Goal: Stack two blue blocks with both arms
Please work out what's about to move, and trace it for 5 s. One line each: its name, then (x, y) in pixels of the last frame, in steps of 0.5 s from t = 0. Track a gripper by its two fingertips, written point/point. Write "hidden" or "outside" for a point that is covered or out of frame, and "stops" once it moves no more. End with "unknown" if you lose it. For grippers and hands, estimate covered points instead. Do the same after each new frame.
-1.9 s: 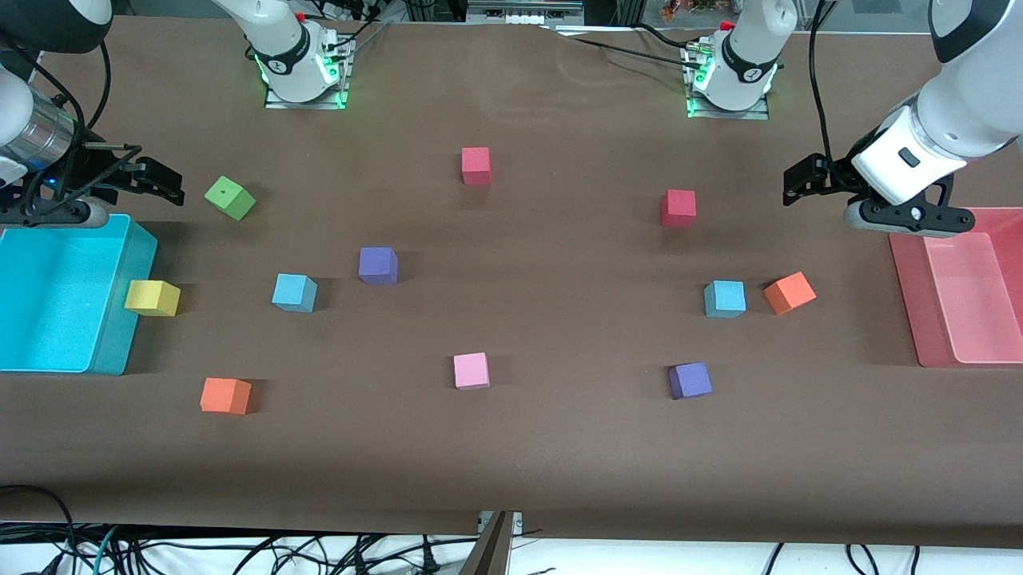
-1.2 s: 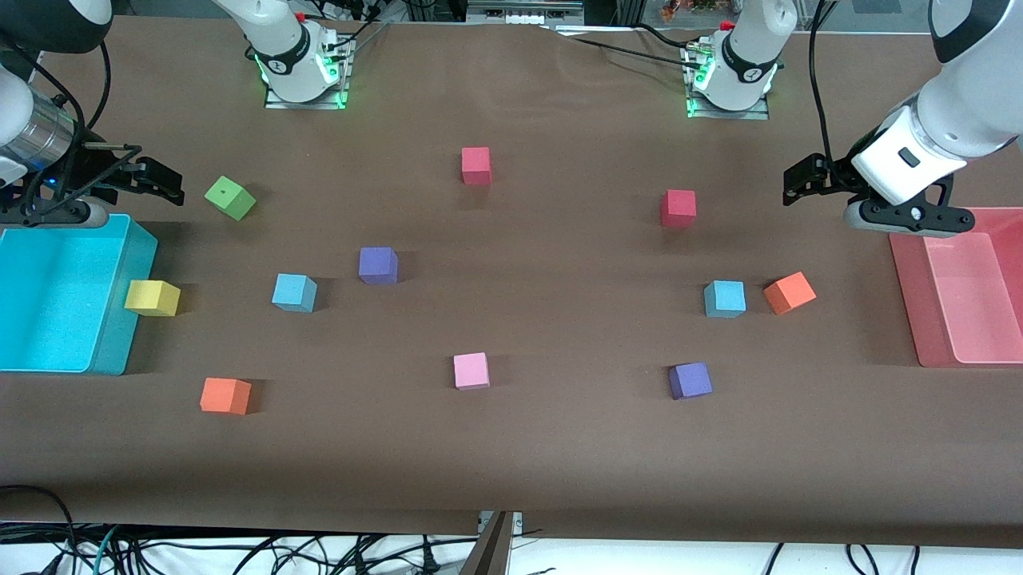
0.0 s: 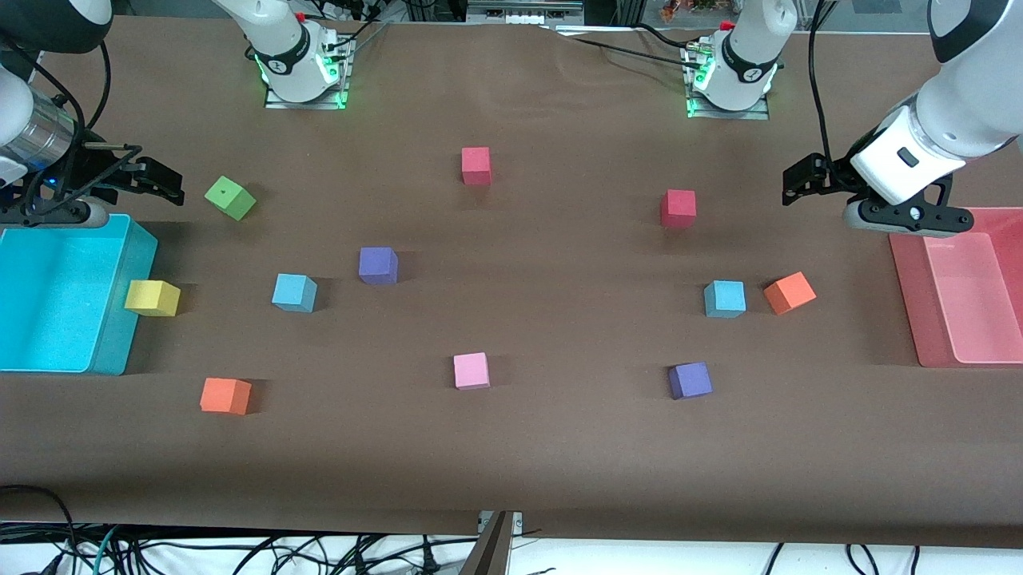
light blue block: (294, 292) (294, 292) (294, 292) (294, 292) (294, 292) (295, 293) (312, 294) (374, 297) (424, 287) (475, 278) (518, 268)
robot's right gripper: (118, 199)/(179, 200) (118, 199)/(180, 200) (162, 232)/(218, 231) (238, 291)/(283, 290) (258, 287)/(300, 289) (273, 288)/(308, 289) (287, 290)/(312, 290) (352, 288)/(378, 286) (432, 268)/(457, 267) (475, 257)/(499, 255) (498, 258)/(521, 256)

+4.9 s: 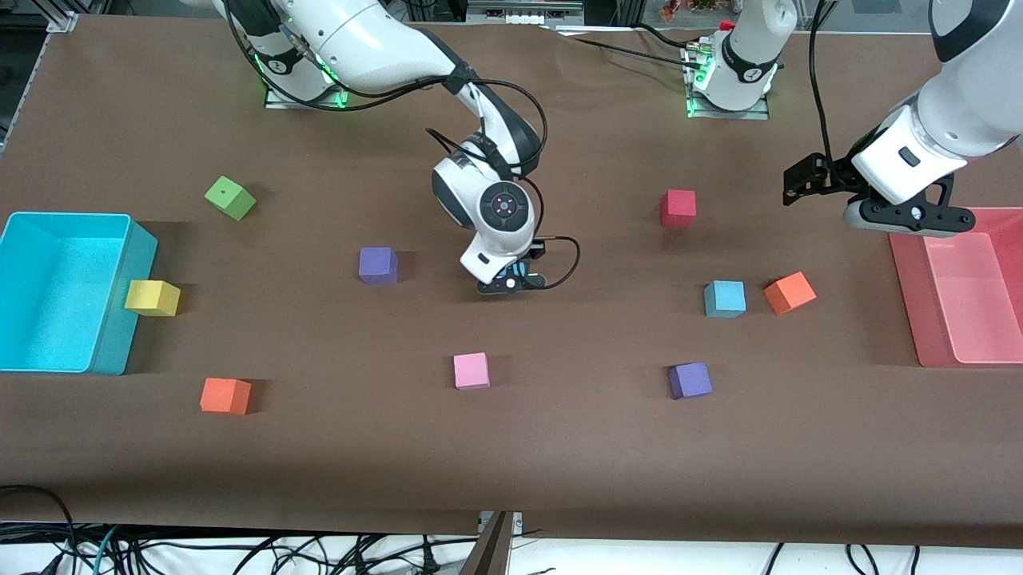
light blue block: (724, 299) (724, 299) (724, 299) (724, 299) (724, 299) (724, 299) (724, 299) (724, 299) (722, 299) (721, 301) (703, 299)
robot's left gripper: (786, 199)/(846, 206) (786, 199)/(846, 206) (786, 199)/(846, 206) (790, 205)/(849, 211) (768, 231)/(822, 236) (757, 245)/(808, 248) (734, 282)/(780, 284) (707, 294)/(750, 297) (702, 294)/(743, 297) (708, 297)/(733, 299) (691, 292)/(718, 295)
robot's right gripper: (494, 260)/(517, 258) (507, 256)/(535, 253) (504, 263)/(545, 257) (502, 277)/(542, 261) (480, 288)/(515, 259) (475, 277)/(499, 242) (479, 273)/(496, 235) (484, 267)/(497, 229) (495, 262)/(505, 223) (503, 259)/(510, 220) (501, 255)/(506, 216)

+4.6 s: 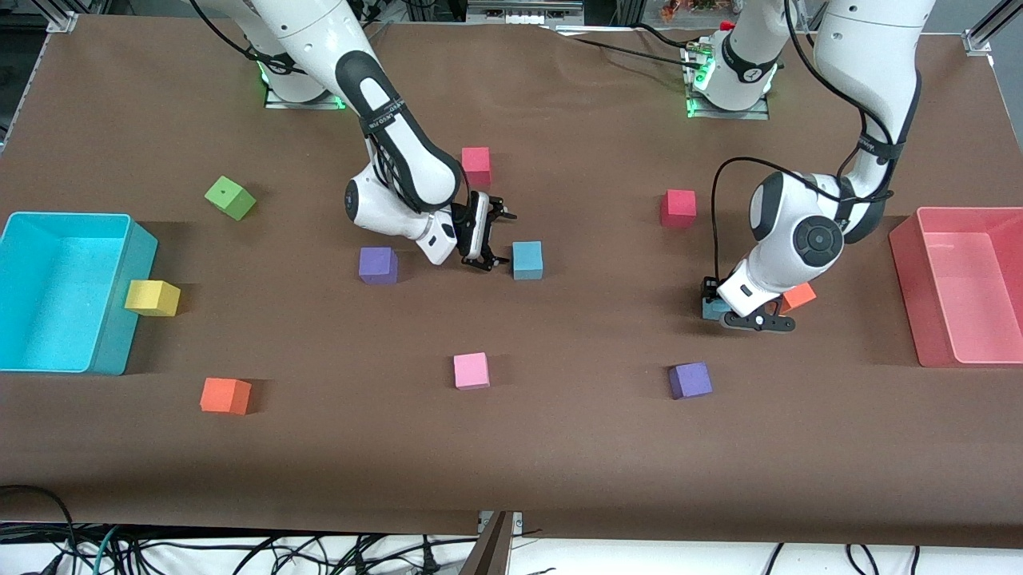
light blue block: (721, 302) (682, 292) (579, 259) (532, 249) hidden hidden hidden hidden hidden hidden (531, 248)
robot's left gripper: (708, 299)/(734, 301) (675, 286)/(702, 290) (562, 249)/(591, 249) (517, 249)/(543, 245) (514, 254)/(539, 250) (515, 252)/(541, 248) (515, 247)/(540, 243) (516, 247)/(541, 243) (514, 247)/(543, 243) (505, 247)/(548, 241) (553, 255)/(600, 243)

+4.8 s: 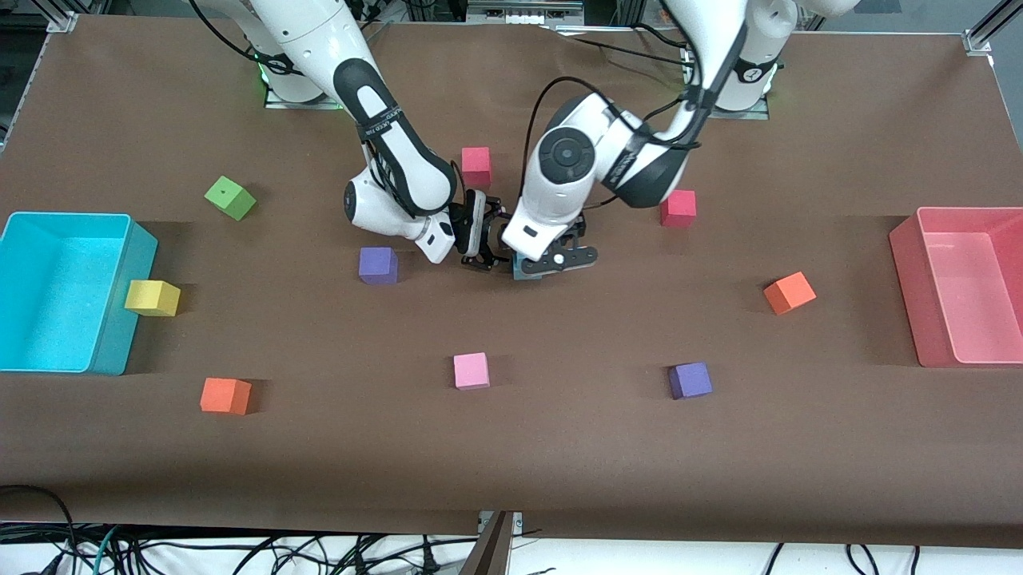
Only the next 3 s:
robot's left gripper: (516, 248)/(560, 240) (620, 255)/(670, 245) (775, 229)/(831, 229) (822, 199)/(881, 201) (823, 197)/(882, 200) (819, 210)/(879, 213) (817, 215)/(876, 218)
robot's right gripper: (503, 258)/(508, 219) (499, 254)/(504, 215) (476, 244)/(481, 203) (413, 218)/(426, 174) (268, 238)/(312, 212) (150, 240)/(209, 241) (85, 188)/(149, 197)

